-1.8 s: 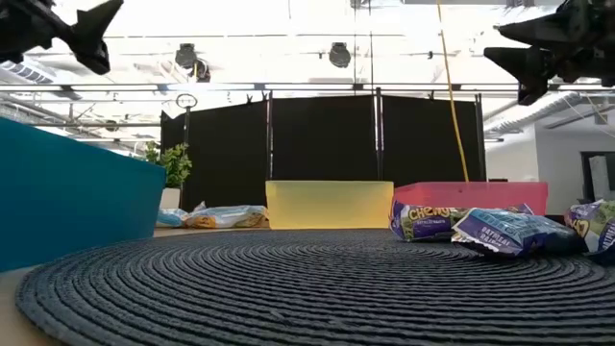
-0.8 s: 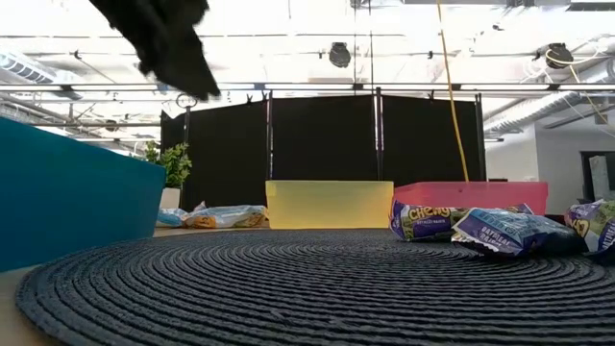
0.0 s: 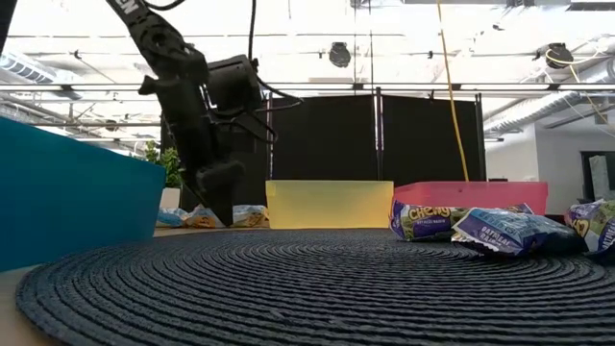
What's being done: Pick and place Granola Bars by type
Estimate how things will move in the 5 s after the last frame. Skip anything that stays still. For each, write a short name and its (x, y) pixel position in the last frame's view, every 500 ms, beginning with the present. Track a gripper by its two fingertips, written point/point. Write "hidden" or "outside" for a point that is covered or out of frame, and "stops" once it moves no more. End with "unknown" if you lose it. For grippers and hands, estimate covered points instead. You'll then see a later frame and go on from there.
light blue and orange granola bar: (225, 217) (226, 194) (251, 129) (293, 102) (303, 149) (313, 195) (317, 217) stops
robot's left gripper: (223, 214)/(234, 222) (228, 218)/(229, 218) (263, 111)/(263, 111) (312, 125)/(312, 125) (330, 209)/(331, 209) (298, 142)/(308, 140) (219, 122)/(230, 123) (163, 192)/(182, 196) (171, 219)/(190, 218) (185, 198)/(199, 196) (193, 197)/(208, 194)

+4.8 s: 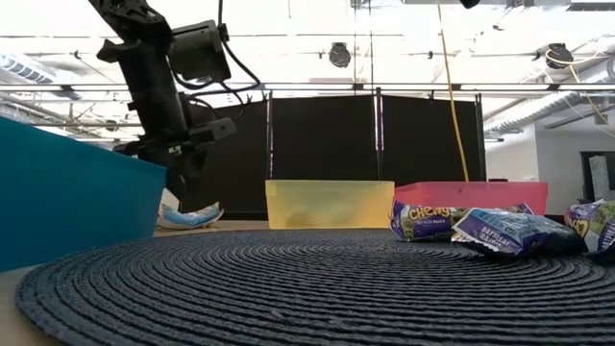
light blue and white granola bar: (188, 217) (188, 217) (188, 217) (211, 186) (289, 166) (323, 186) (324, 209) stops
robot's left gripper: (188, 197)/(203, 195) (184, 205)/(208, 201) (174, 235)/(201, 237) (221, 187)/(222, 187) (314, 124)/(314, 123) (317, 197)/(318, 197) (267, 158)/(280, 156) (162, 111)/(188, 117) (88, 176)/(130, 186) (63, 203)/(120, 213) (88, 222)/(122, 225)

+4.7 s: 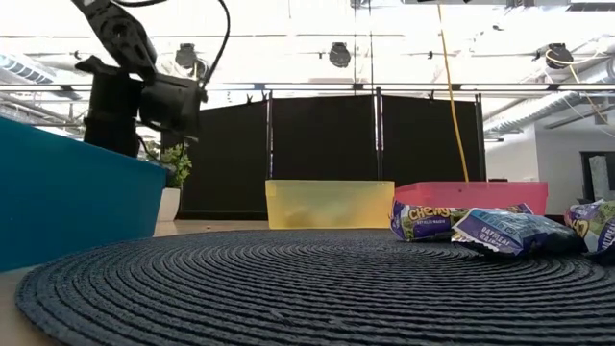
yellow and white granola bar: hidden hidden (238, 117) (260, 125) (298, 159) (315, 200) hidden hidden hidden hidden hidden
robot's left gripper: (66, 218)/(121, 225) (109, 224)/(120, 224) (226, 142)/(227, 142) (260, 120)/(260, 120) (294, 172)/(294, 172) (312, 196)/(312, 196) (305, 184)/(310, 186) (187, 106)/(214, 113) (79, 123)/(121, 134) (10, 184)/(63, 197) (12, 190)/(64, 203)

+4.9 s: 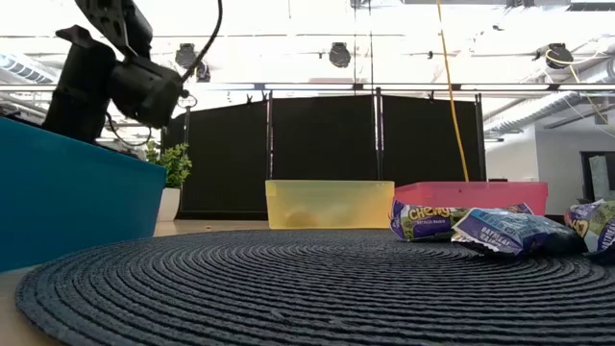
brown and white granola bar: hidden hidden hidden hidden (247, 146) (292, 173) hidden hidden hidden hidden hidden
purple and green Chewy granola bar: (459, 222) (459, 222) (459, 222) (459, 222) (459, 222) (459, 222) (459, 222) (459, 222) (459, 222) (459, 222) (436, 176)
robot's left gripper: (14, 188)/(66, 201) (2, 206)/(55, 222) (12, 219)/(36, 225) (89, 221)/(91, 221) (239, 145)/(240, 145) (279, 168)/(279, 168) (293, 181)/(293, 181) (285, 167)/(287, 172) (293, 57)/(294, 38) outside outside
robot's right gripper: outside outside outside outside outside outside outside outside/(445, 39) (539, 165)/(491, 171) (502, 214)/(466, 207) (482, 204)/(474, 203)

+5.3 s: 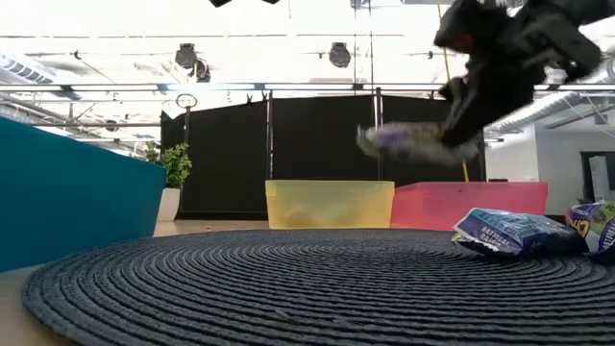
purple and green Chewy granola bar: (418, 142) (399, 1) hidden hidden hidden hidden (156, 40) (102, 131) hidden hidden hidden
purple and blue oatmeal raisin bar: (518, 233) (518, 233) (518, 233) (518, 233) (518, 233) (518, 233) (518, 233) (518, 233) (518, 233) (518, 233) (500, 193)
robot's left gripper: outside outside outside outside outside outside (191, 30)/(191, 26) (72, 161)/(71, 160) (43, 222)/(40, 222) (114, 152)/(109, 126) outside
robot's right gripper: (444, 136)/(442, 136) outside outside outside outside outside outside outside (490, 64)/(467, 90) (548, 143)/(500, 169) (544, 235)/(501, 241)

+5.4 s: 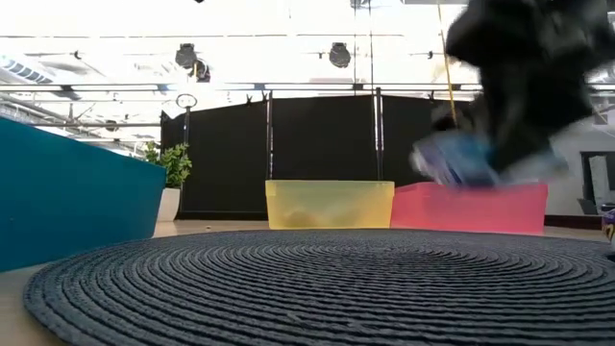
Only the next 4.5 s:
purple and blue oatmeal raisin bar: (485, 161) hidden hidden hidden hidden (21, 56) hidden hidden hidden hidden
robot's left gripper: outside outside outside outside outside (20, 82)/(19, 74) outside (67, 165)/(68, 136) outside outside
robot's right gripper: (485, 164)/(482, 165) outside outside outside outside outside (549, 105)/(520, 139) outside outside outside

